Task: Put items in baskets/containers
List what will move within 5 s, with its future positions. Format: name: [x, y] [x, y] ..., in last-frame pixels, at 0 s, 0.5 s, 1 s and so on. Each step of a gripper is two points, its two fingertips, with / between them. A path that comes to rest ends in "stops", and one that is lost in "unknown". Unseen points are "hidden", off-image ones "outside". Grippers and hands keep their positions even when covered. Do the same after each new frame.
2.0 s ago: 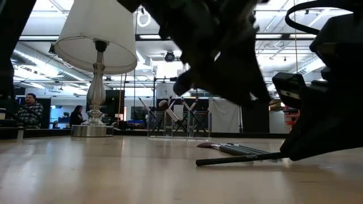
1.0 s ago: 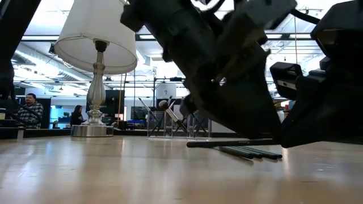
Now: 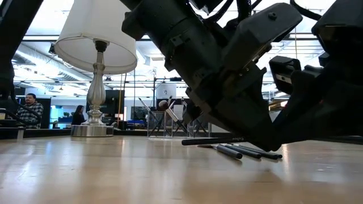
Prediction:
slim black makeup brush with lettering: [245, 139] [225, 99] [205, 60] [213, 18] [219, 20] [216, 45] [215, 65] [211, 81] [209, 92] [204, 113] [203, 118]
robot's left gripper: [273, 145]/[275, 144] [269, 100]/[271, 99] [205, 0]/outside [215, 27]/[216, 26] outside [212, 49]/[212, 48] [221, 59]/[222, 59] [214, 74]/[215, 74] [215, 90]/[216, 90] stops
robot's right gripper: [280, 140]/[272, 135] [303, 72]/[289, 67] [338, 28]/[319, 32] outside [274, 8]/[269, 10] [264, 37]/[262, 37] [245, 16]/[244, 18] outside/[247, 2] [245, 5]/[243, 9] [245, 9]/[243, 13] [246, 70]/[248, 72]

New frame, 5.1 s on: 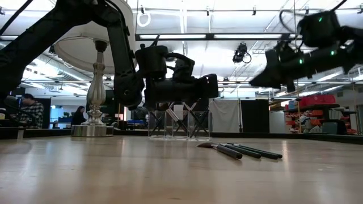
makeup brush with wide brown bristles: [220, 150] [220, 150] [220, 150] [220, 150] [220, 150] [222, 150] [224, 150] [225, 150] [224, 150] [218, 149] [210, 147]
slim black makeup brush: [240, 150] [240, 150] [240, 150] [240, 150] [240, 150] [238, 150] [236, 151] [234, 151] [231, 151] [229, 150] [226, 150]
black liner brush with bent tip: [252, 151] [252, 151] [252, 151] [252, 151] [252, 151] [248, 151] [243, 152] [239, 152] [237, 152] [235, 152] [231, 152]
black-bristled brush with silver ferrule: [255, 150] [255, 150] [255, 150] [255, 150] [255, 150] [252, 151] [247, 151] stops
robot's left gripper: [213, 90]/[216, 90] [217, 47]/[220, 46] [228, 62]/[231, 60] [225, 80]/[236, 70] [226, 103]/[238, 92] [208, 124]/[224, 111] [208, 149]/[226, 137] [215, 152]/[234, 142] [213, 155]/[229, 150] [203, 163]/[209, 164] [192, 164]/[200, 166]
robot's right gripper: [248, 83]/[250, 84] [246, 76]/[245, 78] [250, 60]/[248, 62] [267, 80]/[259, 83] [284, 136]/[271, 137] [261, 157]/[251, 155] [265, 162]/[252, 159] [278, 162]/[259, 160] [261, 147]/[241, 144] [265, 92]/[248, 93] [266, 82]/[250, 84]

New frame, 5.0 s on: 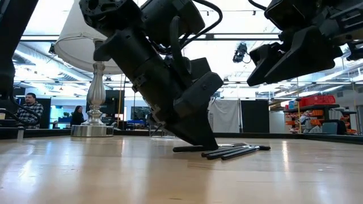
makeup brush with wide brown bristles: [210, 147] [208, 146] [201, 143] [205, 132] [208, 127] [209, 128] [208, 125] [214, 119] [207, 88] [197, 89] [192, 107]
robot's left gripper: [192, 164]/[200, 166] [192, 162]/[193, 163] [192, 148]/[193, 148] [201, 130]/[203, 130] [204, 126]/[206, 127] [205, 127]/[207, 127] [204, 128]/[209, 129] [191, 94]/[199, 94] [165, 59]/[171, 59] [160, 61]/[165, 62] [159, 62]/[164, 63]
robot's right gripper: [266, 82]/[250, 84] [254, 88]/[242, 89] [224, 114]/[216, 111] [215, 134]/[208, 127] [216, 137]/[210, 132] [215, 136]/[213, 134] [214, 134]/[213, 133] [212, 134]/[212, 133] [215, 79]/[214, 78] [204, 89]/[202, 88] [194, 96]/[191, 94]

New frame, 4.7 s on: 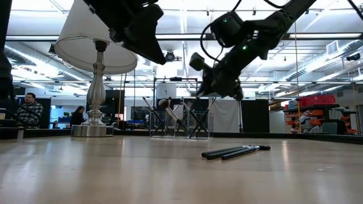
makeup brush with wide brown bristles: [196, 102] [190, 110] [187, 114] [187, 114] [187, 114] hidden hidden hidden hidden hidden hidden
slim black makeup brush: [226, 150] [226, 150] [226, 150] [226, 150] [226, 150] [226, 150] [226, 150] [186, 148] [120, 144] [53, 141] [19, 143]
black liner brush with bent tip: [231, 152] [231, 152] [231, 152] [231, 152] [231, 152] [231, 152] [231, 152] [232, 151] [236, 149] [240, 148] [230, 147]
black-bristled brush with silver ferrule: [246, 152] [246, 152] [246, 152] [246, 152] [246, 152] [248, 152] [251, 152] [256, 152] [261, 153] [267, 153] [268, 153]
robot's left gripper: [160, 61]/[164, 62] [160, 62]/[164, 63] [159, 63]/[164, 64] [155, 89]/[160, 87] [228, 89]/[237, 82] [238, 106]/[251, 105] [226, 154]/[239, 158] [224, 173]/[228, 174] [224, 163]/[224, 163] [229, 160]/[229, 160] [227, 143]/[227, 143]
robot's right gripper: [199, 95]/[198, 94] [194, 99]/[191, 96] [204, 88]/[202, 82] [229, 46]/[228, 45] [289, 66]/[278, 67] [287, 82]/[278, 82] [287, 82]/[278, 83] [283, 90]/[275, 90] [274, 121]/[260, 117] [252, 153]/[239, 148] [250, 158]/[249, 158]

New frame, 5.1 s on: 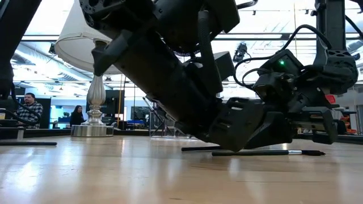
slim black makeup brush: [14, 143] [1, 148] [1, 153] [0, 157] hidden hidden hidden hidden hidden hidden hidden
black liner brush with bent tip: [228, 147] [225, 147] [226, 142] [223, 136] [179, 68] [163, 26] [174, 21] [179, 18] [181, 20] [184, 21] [185, 48]
robot's left gripper: [227, 143]/[228, 143] [226, 141]/[234, 144] [217, 140]/[234, 147] [228, 147]/[229, 148] [189, 95]/[190, 95] [173, 27]/[174, 27] [187, 27]/[188, 27] [192, 25]/[193, 25] [194, 27]/[195, 27] [199, 29]/[202, 29] [196, 29]/[208, 30]
robot's right gripper: [248, 157]/[247, 157] [242, 148]/[242, 148] [243, 141]/[243, 141] [243, 138]/[241, 138] [232, 93]/[225, 92] [235, 4]/[228, 12] [213, 16]/[206, 26] [205, 4]/[196, 15] [203, 7]/[200, 11] [202, 10]/[201, 10] [196, 33]/[196, 33]

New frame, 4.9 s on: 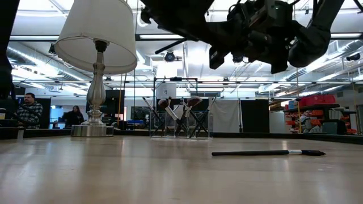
black liner brush with bent tip: [183, 41] [195, 79] [174, 79] [171, 103] [162, 117] stops
robot's left gripper: [199, 37]/[210, 38] outside outside outside stops
robot's right gripper: [197, 30]/[197, 30] [199, 62]/[199, 62] [176, 66]/[176, 66] [174, 88]/[174, 88] [172, 85]/[174, 85] [190, 38]/[190, 43] [234, 41]/[228, 49] [238, 63]/[231, 71] [242, 73]/[234, 80] [240, 70]/[233, 78] [236, 65]/[229, 73]

